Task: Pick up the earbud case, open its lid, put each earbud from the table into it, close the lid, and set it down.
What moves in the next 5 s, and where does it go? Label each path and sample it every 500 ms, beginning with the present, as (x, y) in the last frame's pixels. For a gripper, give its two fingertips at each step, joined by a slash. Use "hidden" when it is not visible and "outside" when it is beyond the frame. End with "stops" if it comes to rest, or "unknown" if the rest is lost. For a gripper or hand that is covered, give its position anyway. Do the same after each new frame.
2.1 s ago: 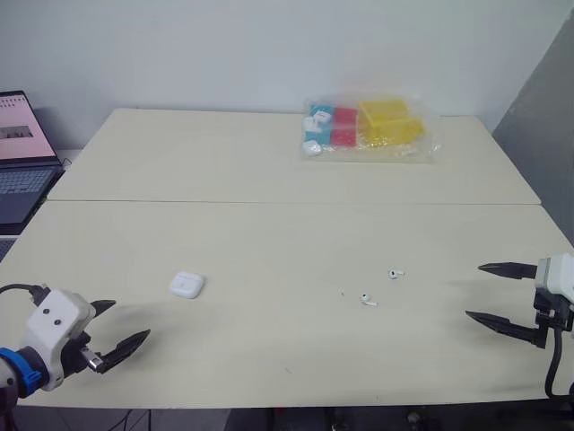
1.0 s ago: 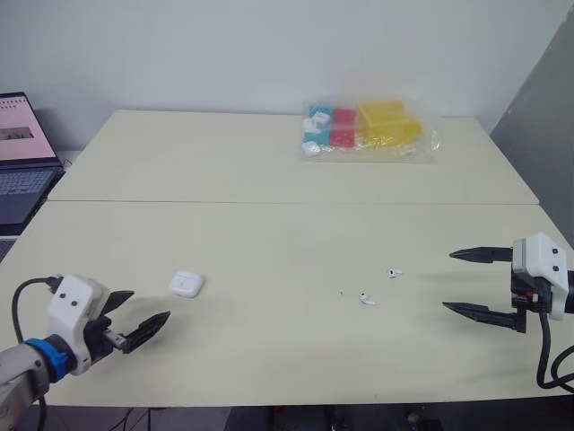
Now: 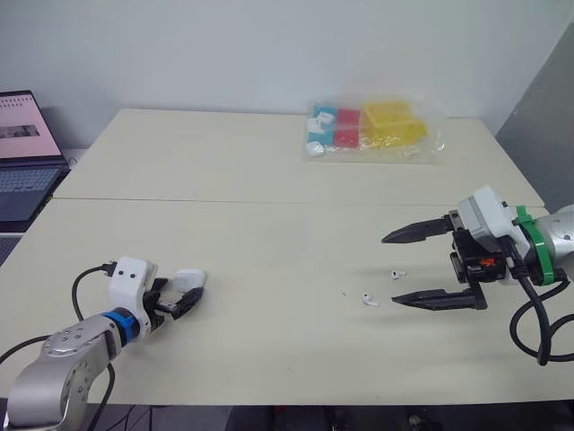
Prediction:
white earbud case: (187, 285) (189, 282) (191, 280) (268, 270) (317, 271) (328, 265) (329, 264) (336, 264) (349, 262) stops
left gripper: (169, 279)/(204, 287) (175, 277)/(205, 284) (182, 276)/(207, 280) (259, 260)/(279, 283) (317, 253)/(325, 289) (329, 247)/(329, 285) (330, 245)/(332, 285) (320, 243)/(327, 286) (309, 244)/(324, 282) (324, 242)/(341, 280) (331, 245)/(345, 279)
right gripper: (381, 241)/(391, 299) (377, 237)/(387, 295) (372, 234)/(384, 291) (375, 239)/(376, 289) (350, 253)/(334, 281) (333, 267)/(318, 283) (329, 268)/(316, 278) (337, 268)/(325, 278) (351, 258)/(345, 275) (349, 253)/(345, 274) (346, 253)/(345, 279)

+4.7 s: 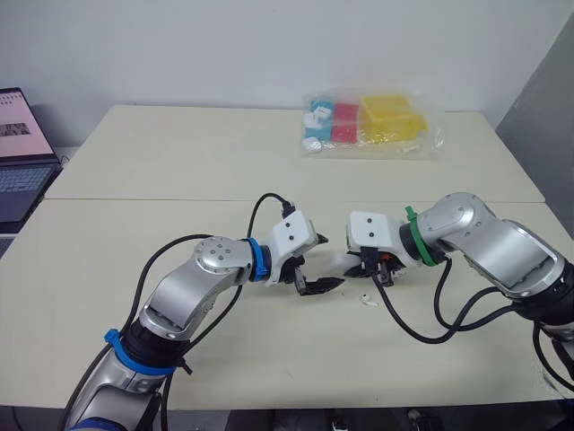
white earbud case: (346, 263) (345, 263) (343, 264) (327, 256) (321, 252) (319, 252) (311, 250) (304, 249) (303, 251) (304, 254) (302, 262)
white earbud: hidden hidden hidden hidden (396, 274) (396, 274) (396, 274) (395, 273) (394, 272) (396, 274) (458, 312)
left gripper: (329, 241)/(345, 280) (333, 248)/(345, 278) (336, 255)/(345, 275) (324, 252)/(331, 266) (319, 250)/(327, 264) (316, 252)/(324, 266) (307, 252)/(315, 265) (300, 253)/(308, 265) (299, 254)/(308, 267) (300, 257)/(308, 269) (298, 265)/(306, 277)
right gripper: (346, 254)/(343, 275) (346, 253)/(347, 282) (346, 251)/(351, 290) (351, 231)/(355, 277) (339, 215)/(338, 263) (344, 222)/(341, 265) (370, 235)/(367, 273) (390, 247)/(387, 279) (389, 258)/(387, 277) (389, 269)/(388, 280) (450, 306)/(452, 317)

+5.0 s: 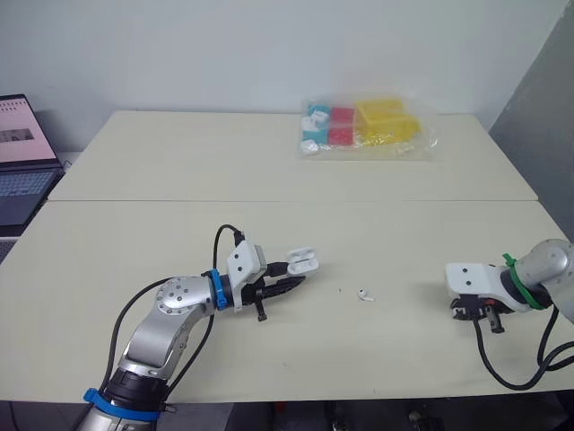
white earbud case: (302, 262) (302, 263) (300, 267) (301, 267) (301, 267) (303, 264) (311, 242) (317, 224) stops
white earbud: (458, 312) (460, 308) (460, 308) (459, 308) (457, 305) (444, 290) (375, 241) (326, 209) (326, 214) (326, 217) (325, 221)
left gripper: (298, 265)/(306, 277) (298, 266)/(306, 278) (296, 268)/(304, 281) (297, 270)/(305, 282) (297, 270)/(305, 282) (299, 267)/(307, 279) (309, 245)/(317, 256) (316, 227)/(325, 239) stops
right gripper: (450, 306)/(452, 317) (448, 286)/(451, 317) (450, 286)/(454, 321) (450, 290)/(457, 320) (451, 296)/(455, 311) (439, 282)/(441, 294) (372, 233)/(369, 246) (324, 201)/(318, 213) (325, 206)/(318, 217) (327, 207)/(317, 226) (338, 218)/(327, 243)

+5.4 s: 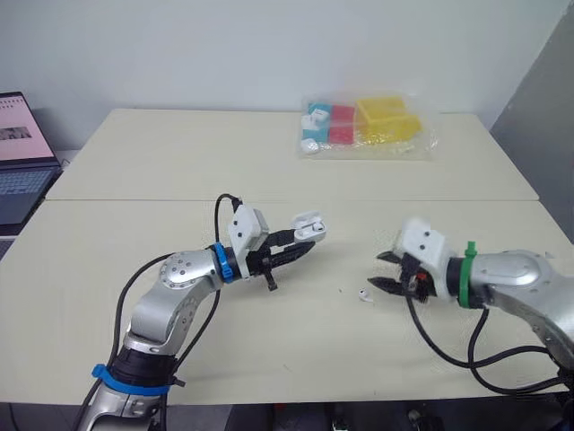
white earbud case: (309, 228) (313, 237) (313, 239) (311, 243) (308, 249) (308, 254) (312, 258) (316, 259) (316, 260) (316, 258) (319, 247)
white earbud: (318, 227) (322, 238) (322, 240) (321, 245) (318, 251) (317, 257) (321, 260) (325, 261) (325, 262) (325, 260) (326, 257)
white earbud: (368, 299) (368, 299) (367, 297) (410, 306) (456, 317) (458, 319) (458, 319) (457, 319) (455, 318) (445, 309) (395, 272)
left gripper: (307, 232)/(316, 242) (309, 241)/(318, 253) (309, 242)/(318, 255) (308, 246)/(317, 259) (305, 253)/(314, 265) (304, 258)/(313, 270) (308, 261)/(317, 273) (312, 263)/(321, 274) (311, 263)/(320, 275) (312, 262)/(321, 274) (316, 250)/(325, 261)
right gripper: (376, 257)/(367, 279) (364, 277)/(357, 299) (362, 286)/(358, 301) (403, 300)/(403, 312) (444, 304)/(448, 324) (447, 292)/(451, 323) (451, 292)/(456, 324) (450, 300)/(456, 331) (448, 305)/(453, 327) (438, 302)/(441, 314) (390, 265)/(389, 279)

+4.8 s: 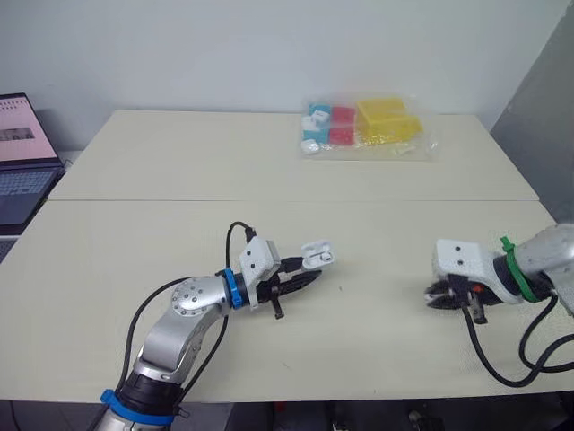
white earbud case: (317, 255) (320, 234) (320, 227) (319, 224) (319, 223) (321, 226) (326, 233) (332, 240) (335, 244) (336, 245) (335, 250)
white earbud: (326, 257) hidden hidden hidden hidden hidden hidden (343, 242) hidden hidden hidden
white earbud: (432, 297) (338, 234) (315, 220) (311, 220) (311, 221) (314, 225) (320, 233) (326, 241) hidden hidden hidden
left gripper: (314, 259)/(323, 270) (318, 237)/(328, 248) (318, 230)/(327, 241) (317, 227)/(326, 239) (316, 226)/(326, 238) (318, 228)/(327, 240) (323, 235)/(332, 248) (328, 242)/(336, 256) (330, 244)/(338, 259) stops
right gripper: (425, 291)/(427, 305) (336, 227)/(331, 239) (314, 214)/(308, 225) (310, 214)/(303, 226) (311, 214)/(297, 235) (316, 213)/(300, 235) (326, 210)/(316, 224) (335, 207)/(332, 214) (337, 217)/(336, 221) (335, 237)/(333, 241) (337, 254)/(335, 259)

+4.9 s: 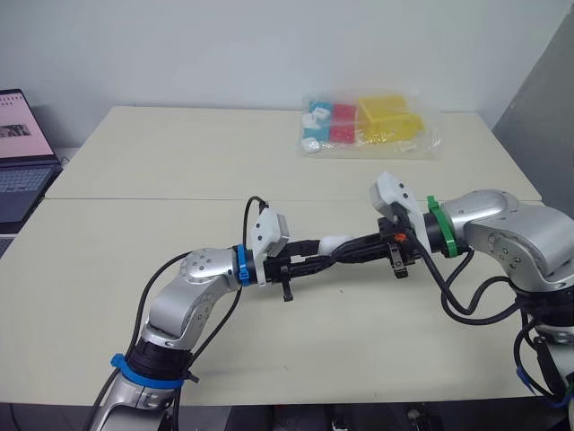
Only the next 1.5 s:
white earbud case: (336, 247) (329, 263) (323, 272) (321, 272)
left gripper: (331, 243)/(339, 258) (328, 261)/(335, 273) (297, 271)/(308, 289) (253, 270)/(271, 301)
right gripper: (333, 252)/(331, 257) (352, 262)/(351, 266) (366, 269)/(364, 278) (370, 269)/(368, 286)

